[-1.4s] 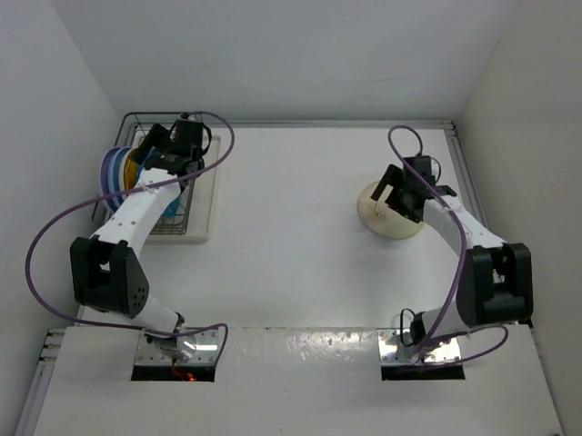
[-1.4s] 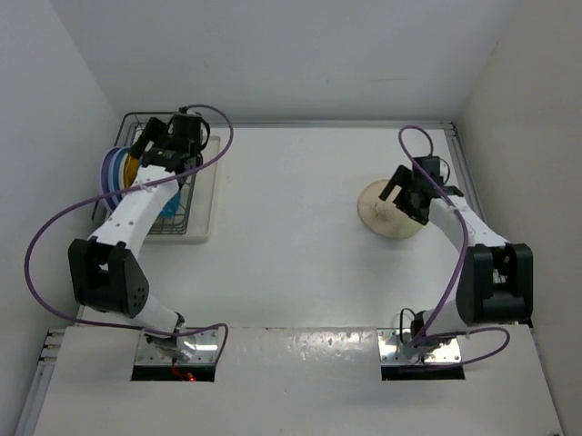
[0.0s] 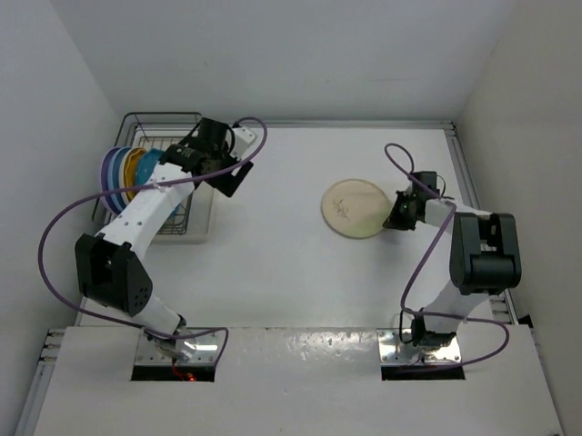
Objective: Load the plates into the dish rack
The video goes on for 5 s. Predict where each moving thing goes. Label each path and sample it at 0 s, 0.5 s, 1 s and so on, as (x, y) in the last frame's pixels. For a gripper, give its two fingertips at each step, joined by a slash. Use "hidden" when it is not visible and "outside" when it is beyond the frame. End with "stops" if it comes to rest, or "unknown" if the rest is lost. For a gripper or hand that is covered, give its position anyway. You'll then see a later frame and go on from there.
cream and green plate with twig pattern: (356, 209) (324, 233) (311, 239) (299, 239) (278, 217) (245, 184) (219, 161) (186, 150) (163, 159) (161, 174) (163, 181)
robot's left gripper: (209, 171)/(233, 188) (247, 198)/(264, 214) (271, 227)/(283, 236) (275, 225)/(275, 225) (260, 186)/(260, 186) (232, 158)/(232, 158) (211, 135)/(211, 135) (174, 102)/(174, 102) (136, 120)/(136, 120) (143, 141)/(143, 141) (151, 160)/(151, 160)
robot's right gripper: (386, 225)/(387, 225) (357, 237)/(357, 237) (339, 240)/(340, 240) (338, 241)/(341, 242) (334, 220)/(356, 224) (336, 220)/(358, 224) (337, 221)/(359, 226) stops

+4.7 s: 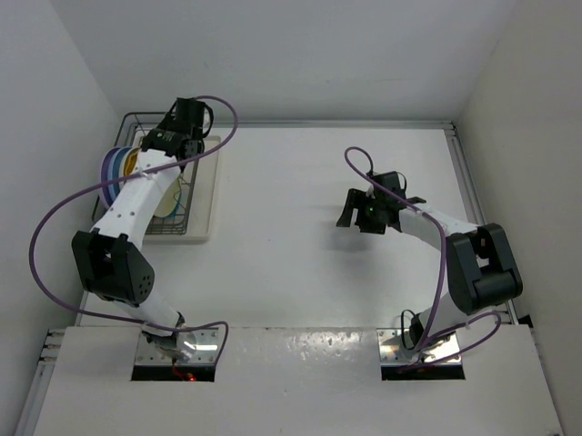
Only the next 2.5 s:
robot's left gripper: (146, 150)/(146, 150) (151, 159)/(153, 160) (148, 156)/(161, 164) (188, 225)/(200, 239) (172, 265)/(187, 280) (171, 261)/(188, 274)
robot's right gripper: (338, 224)/(360, 229) (339, 225)/(361, 230) (340, 222)/(362, 227) (350, 218)/(378, 225) (359, 229)/(387, 235) (364, 238)/(392, 245)

